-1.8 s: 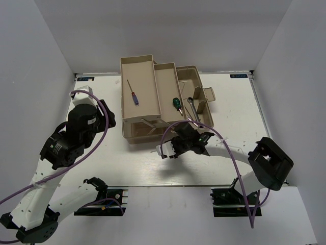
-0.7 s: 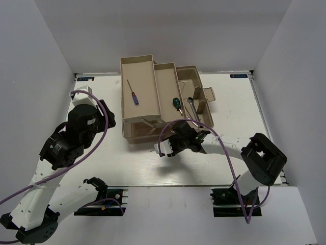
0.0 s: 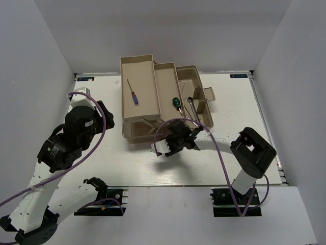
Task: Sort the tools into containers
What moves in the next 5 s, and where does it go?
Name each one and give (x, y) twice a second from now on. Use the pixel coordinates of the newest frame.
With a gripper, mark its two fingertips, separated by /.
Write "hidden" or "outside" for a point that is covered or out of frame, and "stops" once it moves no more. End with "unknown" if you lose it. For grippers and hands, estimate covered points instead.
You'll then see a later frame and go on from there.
thin black and green screwdriver: (163, 150) (165, 151) (169, 154) (167, 153) (167, 153) (167, 153) (167, 153) (167, 153) (167, 154) (168, 155) (166, 151)
robot's right gripper: (171, 148)/(168, 142) (172, 148)/(170, 144) (178, 153)/(176, 149) (178, 155)/(175, 150) (173, 153)/(168, 147) (170, 151)/(166, 145) (169, 150)/(165, 146) (171, 151)/(166, 148) (170, 150)/(167, 148) (176, 155)/(176, 154) (167, 152)/(167, 151)

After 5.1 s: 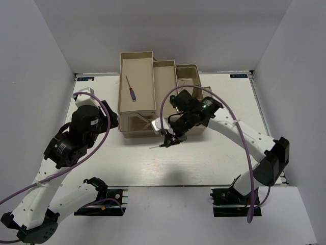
thin black and green screwdriver: (162, 145) (147, 88) (139, 92) (138, 95) (138, 94) (138, 94) (139, 94) (147, 93) (171, 88) (177, 89) (178, 90)
beige toolbox with clear lid: (161, 96) (161, 96) (161, 96) (161, 96) (161, 96) (161, 96) (162, 96) (164, 95) (165, 93) (166, 93) (169, 92)
blue and red screwdriver: (131, 89) (131, 89) (131, 89) (131, 89) (131, 89) (131, 89) (132, 89) (138, 88) (156, 87) (162, 89) (165, 89)
robot's left gripper: (102, 118)/(116, 114) (103, 120)/(116, 116) (101, 123)/(114, 119) (111, 125)/(111, 125) (104, 129)/(116, 124) (104, 138)/(112, 134) (108, 145)/(108, 145) (122, 150)/(124, 148) (130, 147)/(133, 145) (132, 119)/(136, 116) (133, 110)/(136, 107)
robot's right gripper: (165, 145)/(165, 144) (145, 74)/(146, 73) (138, 92)/(143, 88) (147, 123)/(144, 115) (142, 148)/(138, 139) (134, 139)/(131, 130) (132, 131)/(132, 131) (138, 125)/(138, 125) (150, 118)/(150, 118) (157, 123)/(157, 122) (170, 114)/(171, 110)

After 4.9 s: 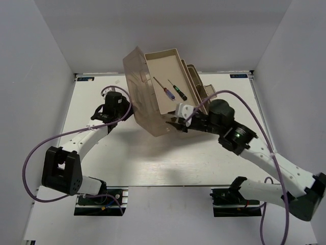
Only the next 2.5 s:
thin black and green screwdriver: (178, 90) (178, 93) (191, 98) (194, 96) (189, 97) (186, 97)
beige toolbox with clear lid: (168, 92) (176, 91) (190, 94) (189, 95) (184, 95) (182, 95)
blue and red screwdriver: (165, 89) (168, 90) (180, 95) (179, 95) (175, 94) (173, 94)
robot's left gripper: (133, 112)/(136, 109) (138, 86)/(141, 83) (159, 72)/(162, 70) (136, 94)/(144, 91) (126, 119)/(136, 116) (121, 122)/(134, 119)
robot's right gripper: (166, 120)/(167, 113) (218, 86)/(220, 85) (238, 98)/(239, 98) (217, 111)/(218, 110) (207, 112)/(207, 112) (207, 115)/(213, 113)

